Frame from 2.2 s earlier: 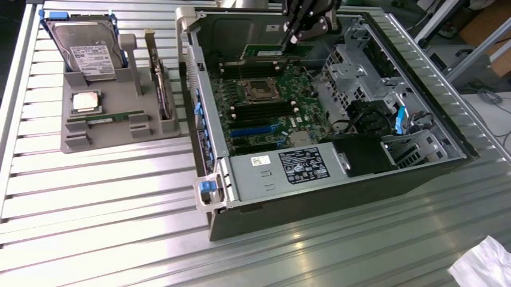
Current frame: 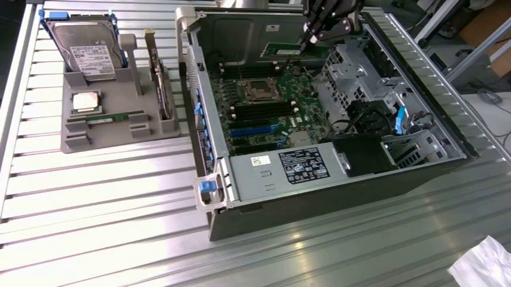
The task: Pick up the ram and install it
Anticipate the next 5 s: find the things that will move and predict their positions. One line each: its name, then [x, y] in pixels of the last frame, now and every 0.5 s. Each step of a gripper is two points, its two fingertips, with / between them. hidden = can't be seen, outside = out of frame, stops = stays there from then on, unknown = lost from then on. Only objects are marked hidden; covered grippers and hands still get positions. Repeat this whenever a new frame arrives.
green RAM stick: [295, 50] [300, 50] [306, 50] [309, 51] [312, 53] [314, 54] [316, 55] [316, 56] [316, 58] stops
gripper: [303, 47]/[304, 48] [311, 47]/[312, 48] [314, 47]/[315, 49] [324, 48]/[325, 50] [326, 48]/[327, 50] [326, 49]/[327, 50] [325, 50]/[326, 51] [325, 51]/[325, 52] [323, 52]/[324, 54] [321, 55]/[321, 56] [320, 56]/[320, 57]

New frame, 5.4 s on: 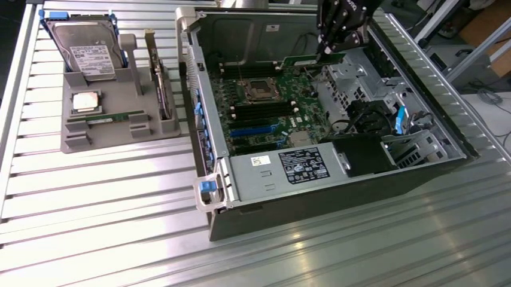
green RAM stick: [313, 61] [312, 62] [311, 64] [310, 66] [309, 68] [308, 69] [307, 70] [306, 71] [305, 73] stops
gripper: [319, 57]/[320, 58] [318, 59]/[319, 60] [317, 60]/[318, 61] [316, 62]/[317, 63] [315, 63]/[316, 65] [315, 64]/[315, 66] [313, 66]/[314, 68] [312, 68]/[313, 69] [311, 69]/[312, 70] stops

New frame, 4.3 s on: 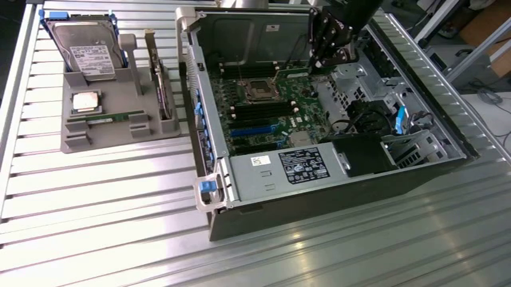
green RAM stick: [305, 73] [304, 75] [303, 76] [302, 78] [302, 79] [301, 79] [301, 80] stops
crumpled white tissue: hidden hidden hidden hidden hidden hidden hidden hidden [477, 271] [479, 265] [482, 259]
gripper: [311, 70]/[312, 71] [310, 71]/[311, 72] [309, 72]/[310, 74] [308, 74]/[309, 75] [307, 75]/[308, 77] [307, 76]/[307, 78] [306, 77]/[307, 78] stops

